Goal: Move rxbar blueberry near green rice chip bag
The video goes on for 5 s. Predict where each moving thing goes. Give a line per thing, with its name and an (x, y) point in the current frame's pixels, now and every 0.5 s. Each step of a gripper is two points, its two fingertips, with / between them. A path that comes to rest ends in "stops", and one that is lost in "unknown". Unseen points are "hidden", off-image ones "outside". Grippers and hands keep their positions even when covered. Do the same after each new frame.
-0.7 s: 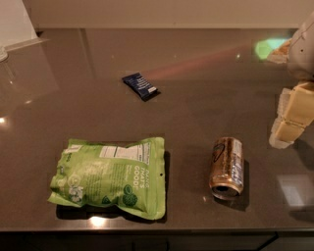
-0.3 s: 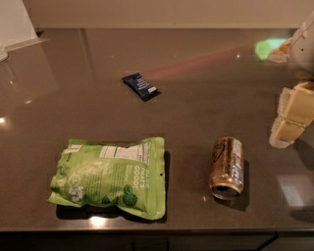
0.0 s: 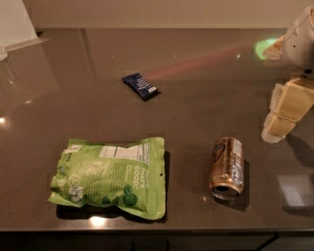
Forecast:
robot gripper: (268, 139)/(264, 54) (241, 125)/(246, 51) (212, 112)/(228, 50) (184, 101)/(210, 50) (163, 97)/(191, 52) (147, 97)/(176, 57) (134, 98)/(164, 64) (128, 100)/(160, 71) (129, 100)/(159, 75) (133, 97)/(156, 79) (138, 93)/(152, 81)

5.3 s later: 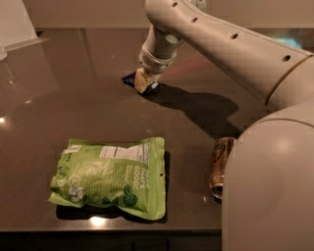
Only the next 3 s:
dark blue rxbar blueberry: (140, 82) (144, 83) (146, 86) (144, 96) (142, 105) (137, 117) (143, 135)
robot gripper: (140, 91)/(149, 81) (145, 92)/(153, 81) (149, 95)/(156, 84) (147, 105)/(155, 93) (146, 115)/(153, 102) (135, 124)/(150, 108) (124, 134)/(158, 109)

